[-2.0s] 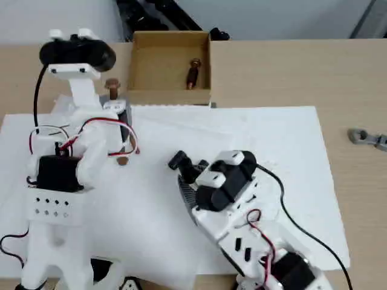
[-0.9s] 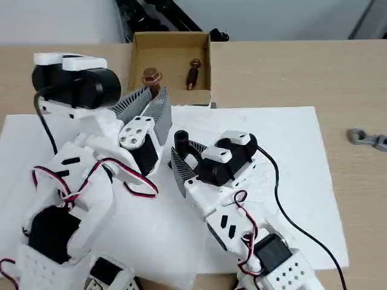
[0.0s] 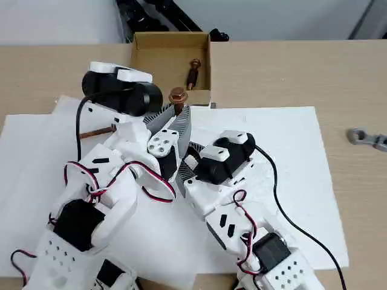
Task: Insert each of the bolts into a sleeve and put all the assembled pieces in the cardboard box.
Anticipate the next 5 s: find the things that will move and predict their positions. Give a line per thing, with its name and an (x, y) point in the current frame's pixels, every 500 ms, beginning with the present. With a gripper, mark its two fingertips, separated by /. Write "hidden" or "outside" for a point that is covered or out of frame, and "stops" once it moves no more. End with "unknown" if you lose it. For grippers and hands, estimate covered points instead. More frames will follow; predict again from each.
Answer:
copper bolt: (180, 109) (178, 102) (181, 110) (182, 121) (183, 131) (183, 114) (182, 78) (185, 69) (176, 76) (171, 78) (171, 79)
black sleeve: hidden hidden hidden hidden (184, 138) (183, 115) (182, 78) (185, 68) (176, 77) (171, 79) (171, 79)
assembled bolt and sleeve: (193, 74) (193, 74) (193, 74) (193, 74) (193, 74) hidden hidden hidden hidden hidden (201, 74)
left gripper: (172, 104)/(187, 106) (170, 98)/(185, 100) (174, 105)/(187, 107) (161, 103)/(178, 106) (149, 101)/(169, 104) (123, 111)/(142, 114) (89, 130)/(102, 131) (82, 150)/(92, 151) (84, 155)/(94, 156) (71, 146)/(86, 145) (75, 129)/(89, 131)
right gripper: (174, 150)/(189, 142) (173, 149)/(189, 141) (174, 149)/(190, 141) (175, 145)/(191, 138) (175, 141)/(191, 134) (174, 115)/(190, 110) (172, 74)/(187, 71) (177, 68)/(191, 65) (178, 73)/(197, 69) (185, 74)/(204, 71) (197, 89)/(215, 86)

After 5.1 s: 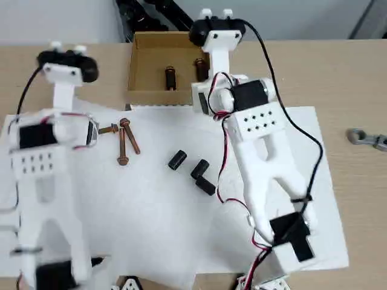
copper bolt: (98, 132) (98, 132) (98, 132) (98, 132) (99, 131) hidden (93, 132) hidden hidden hidden (82, 134)
left gripper: (76, 126)/(91, 128) (89, 123)/(97, 136) (91, 126)/(97, 144) (97, 127)/(102, 142) (101, 125)/(107, 136) (103, 124)/(109, 135) (100, 123)/(107, 131) (95, 118)/(104, 125) (90, 118)/(100, 123) (84, 120)/(95, 124) (79, 123)/(90, 124)
right gripper: (200, 92)/(218, 90) (210, 105)/(228, 103) (216, 112)/(236, 109) (222, 137)/(240, 133) (229, 154)/(247, 150) (232, 159)/(250, 155) (231, 163)/(249, 159) (226, 169)/(244, 164) (217, 175)/(234, 168) (208, 181)/(224, 173) (198, 188)/(214, 177)

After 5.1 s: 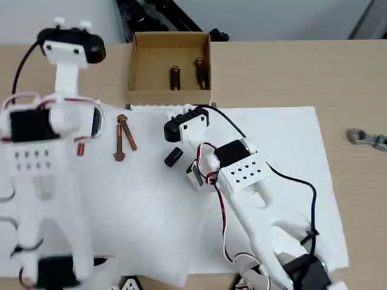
copper bolt: (82, 134) (84, 150) (84, 153) (84, 153) (84, 153) (83, 153) (83, 149) (77, 124) (121, 83) (160, 84) (176, 97)
black sleeve: hidden hidden hidden hidden hidden hidden (207, 171) (207, 164) (207, 156) (205, 155) (203, 155)
left gripper: (77, 123)/(90, 124) (78, 146)/(91, 147) (79, 151)/(91, 152) (79, 151)/(91, 152) (79, 151)/(91, 152) (78, 151)/(91, 152) (77, 146)/(90, 147) (70, 118)/(84, 117) (112, 78)/(130, 77) (151, 81)/(167, 81) (166, 90)/(184, 93)
right gripper: (197, 189)/(212, 178) (193, 191)/(209, 179) (192, 192)/(207, 179) (191, 193)/(206, 179) (193, 192)/(204, 180) (190, 189)/(203, 178) (198, 178)/(213, 167) (198, 167)/(214, 158) (196, 156)/(215, 149) (194, 155)/(213, 148) (193, 155)/(211, 147)

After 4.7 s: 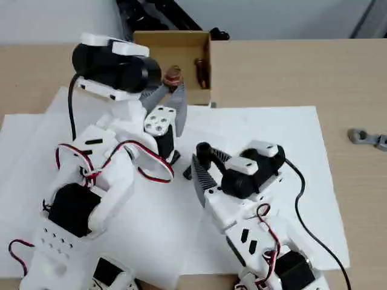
copper bolt: (175, 88) (177, 104) (194, 114) (202, 117) (196, 110) (196, 109) (197, 115) (201, 128) (201, 147) (204, 134) (197, 83)
black sleeve: (204, 155) (203, 155) (203, 155) (203, 155) (203, 154) (203, 155) (203, 155) (204, 156) hidden (206, 124) (197, 86)
left gripper: (166, 85)/(182, 85) (166, 94)/(186, 98) (183, 103)/(203, 109) (192, 105)/(211, 111) (187, 98)/(205, 103) (187, 99)/(205, 103) (188, 105)/(207, 108) (194, 114)/(214, 118) (195, 124)/(220, 131) (154, 112)/(171, 115) (103, 105)/(114, 105)
right gripper: (193, 155)/(212, 148) (193, 154)/(211, 147) (193, 154)/(211, 146) (194, 154)/(211, 146) (193, 153)/(210, 145) (193, 153)/(210, 145) (194, 154)/(211, 145) (195, 154)/(213, 145) (194, 155)/(212, 146) (195, 134)/(213, 128) (187, 83)/(204, 79)

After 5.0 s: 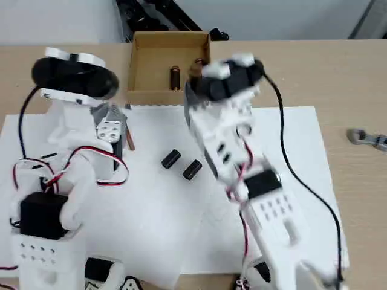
copper bolt: (175, 79) (175, 79) (175, 79) (177, 79) (181, 79) stops
black sleeve: (175, 79) (175, 79) (175, 79) (177, 79) (181, 79) stops
copper bolt: (197, 83) (194, 62) (193, 69) (192, 76) stops
black sleeve: (197, 86) (194, 62) (193, 69) (192, 76) stops
copper bolt: hidden (118, 143) (118, 143) (118, 143) (118, 143) (118, 143) (118, 143) (118, 143) (118, 143) (116, 141) (112, 137)
left gripper: (103, 105)/(114, 105) (93, 120)/(99, 120) (95, 124)/(101, 125) (97, 128)/(105, 129) (102, 136)/(115, 137) (101, 139)/(118, 141) (103, 140)/(119, 142) (107, 142)/(121, 143) (109, 146)/(122, 147) (109, 148)/(121, 150) (106, 146)/(117, 146)
right gripper: (187, 83)/(204, 79) (184, 61)/(200, 57) (184, 70)/(199, 66) (187, 75)/(204, 71) (196, 75)/(213, 72) (210, 92)/(228, 89) (221, 134)/(239, 131) (227, 171)/(243, 167) (228, 178)/(245, 174) stops

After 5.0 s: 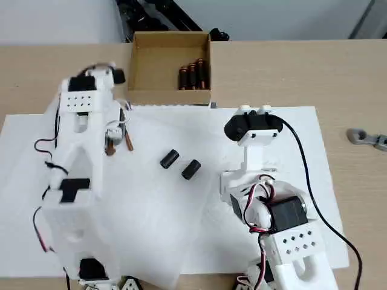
copper bolt: (112, 137) (119, 152) (119, 171) (113, 181) (112, 181) (112, 181) (112, 181) (112, 181) (112, 180) (109, 178) (102, 182)
copper bolt: (125, 132) (125, 132) (125, 132) (125, 132) (125, 132) (125, 132) (125, 132) (125, 132) (125, 132) (125, 132) (109, 136)
black sleeve: (169, 159) (169, 159) (169, 159) (169, 159) (169, 159) (169, 159) (169, 159) (169, 159) (169, 159) (169, 159) (158, 157)
black sleeve: (191, 169) (191, 169) (191, 169) (191, 169) (191, 169) (191, 169) (191, 169) (191, 169) (191, 169) (191, 169) (183, 167)
white paper sheet: (113, 184) (113, 184) (113, 184) (113, 184) (113, 184) (113, 184) (113, 184) (113, 184) (113, 184) (113, 184) (105, 188)
left gripper: (106, 146)/(117, 146) (108, 154)/(118, 162) (105, 171)/(111, 184) (99, 179)/(103, 192) (97, 177)/(102, 192) (94, 164)/(105, 178) (94, 171)/(107, 174) (93, 179)/(108, 170) (98, 187)/(116, 175) (98, 187)/(115, 176) (96, 184)/(105, 180)

